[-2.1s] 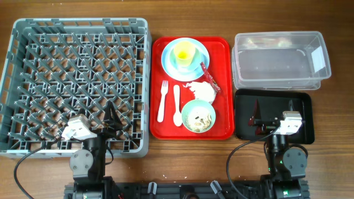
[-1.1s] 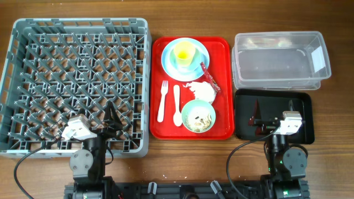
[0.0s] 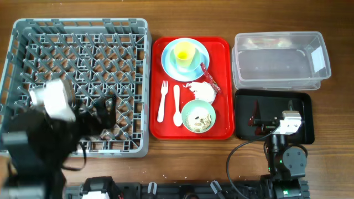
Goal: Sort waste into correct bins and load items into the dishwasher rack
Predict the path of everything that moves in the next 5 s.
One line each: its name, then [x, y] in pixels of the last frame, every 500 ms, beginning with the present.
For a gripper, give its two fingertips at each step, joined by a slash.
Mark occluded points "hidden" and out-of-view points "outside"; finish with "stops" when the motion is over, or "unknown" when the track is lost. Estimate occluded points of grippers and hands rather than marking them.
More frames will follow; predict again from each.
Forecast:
white plastic fork: [163, 101] [163, 101] [163, 101] [164, 102] [154, 99] [137, 92] [141, 94] stops
robot's left gripper: [83, 99]/[114, 95] [154, 87]/[155, 87] [160, 91]/[165, 92] [164, 101]/[169, 101] [156, 81]/[157, 81] [133, 90]/[135, 90] [136, 86]/[144, 86] [174, 103]/[177, 103] [174, 106]/[181, 106] [177, 105]/[178, 105] [133, 88]/[133, 88]

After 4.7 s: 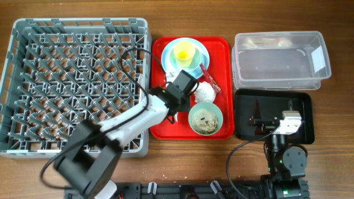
white plastic spoon: [176, 102] hidden hidden hidden [122, 108] stops
robot's left gripper: [178, 102]/[178, 102] [112, 91]/[113, 91] [116, 101]/[122, 101] [111, 109]/[117, 108] [116, 122]/[118, 122] [148, 93]/[176, 90] [69, 96]/[99, 82] [38, 109]/[64, 87] stops
robot's right gripper: [257, 100]/[288, 101] [257, 100]/[288, 101] [257, 100]/[288, 101] [257, 100]/[288, 101] [257, 100]/[288, 101] [257, 100]/[288, 101] [257, 100]/[288, 101] [257, 100]/[288, 101] [254, 99]/[286, 97] [238, 91]/[253, 93] [194, 122]/[201, 122]

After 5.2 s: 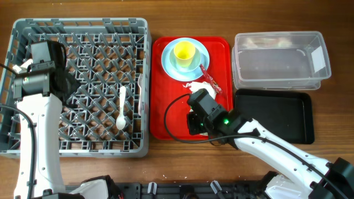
mint green bowl: [205, 118] [213, 117] [228, 112] [271, 109] [269, 97] [275, 93] [281, 89] [288, 86] [185, 117] [174, 119] [170, 121]
rice and food scraps: hidden hidden hidden [274, 115] [269, 118] stops
robot's right gripper: [191, 120]/[196, 119] [192, 125]/[193, 125] [215, 113]/[215, 113] [268, 105]/[268, 105] [277, 94]/[277, 94] [277, 93]/[277, 94] [277, 94]/[277, 94] [282, 81]/[282, 81] [170, 121]/[171, 121] [188, 93]/[199, 90] [202, 80]/[210, 77]

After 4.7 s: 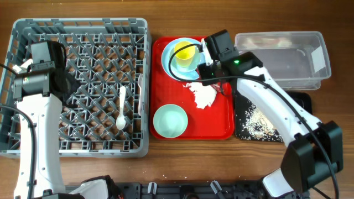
red wrapper: [211, 79] hidden hidden hidden [270, 63] stops
crumpled white napkin: [202, 94] [201, 94] [201, 95] [200, 95] [200, 95] [238, 53] [268, 68] [274, 71] stops
robot's left gripper: [38, 109]/[64, 87] [38, 109]/[64, 87] [38, 109]/[64, 87] [38, 109]/[64, 87] [38, 109]/[64, 87] [38, 109]/[64, 87] [38, 109]/[64, 87] [38, 109]/[64, 87] [38, 109]/[64, 87] [38, 109]/[64, 87] [52, 94]/[75, 72]
robot's right gripper: [202, 74]/[213, 71] [208, 82]/[208, 82] [267, 52]/[274, 53] [208, 75]/[228, 75] [196, 95]/[214, 94] [248, 55]/[252, 56] [273, 55]/[300, 67] [309, 110]/[343, 126] [303, 123]/[337, 140] stops

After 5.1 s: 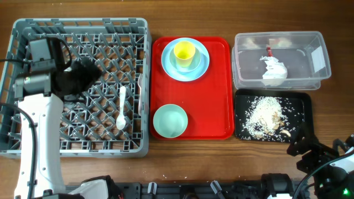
mint green bowl: [170, 121] [170, 121] [170, 121] [169, 121] [163, 92] [149, 39] [134, 49] [126, 57] stops
robot's left gripper: [78, 93]/[98, 72] [172, 109]/[186, 110] [184, 122]/[194, 126] [183, 126]/[188, 128] [198, 109]/[198, 109] [146, 25]/[146, 25] [128, 37]/[128, 37] [85, 44]/[97, 25] [133, 58]/[133, 58] [108, 36]/[112, 34] [196, 36]/[204, 37]

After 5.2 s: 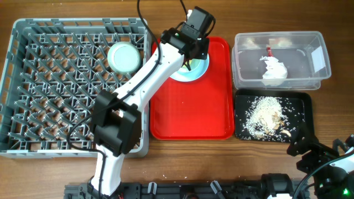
yellow cup: [184, 54] [184, 54] hidden hidden hidden [122, 83] [116, 82] [109, 80] [100, 83] [98, 88] [98, 90]
robot's left gripper: [195, 47]/[199, 47] [191, 52]/[196, 53] [191, 55]/[195, 56] [188, 56]/[188, 56] [153, 60]/[153, 60] [113, 76]/[113, 76] [100, 74]/[100, 74] [105, 73]/[105, 72] [93, 95]/[94, 74] [81, 78]/[99, 62] [105, 81]/[105, 81]

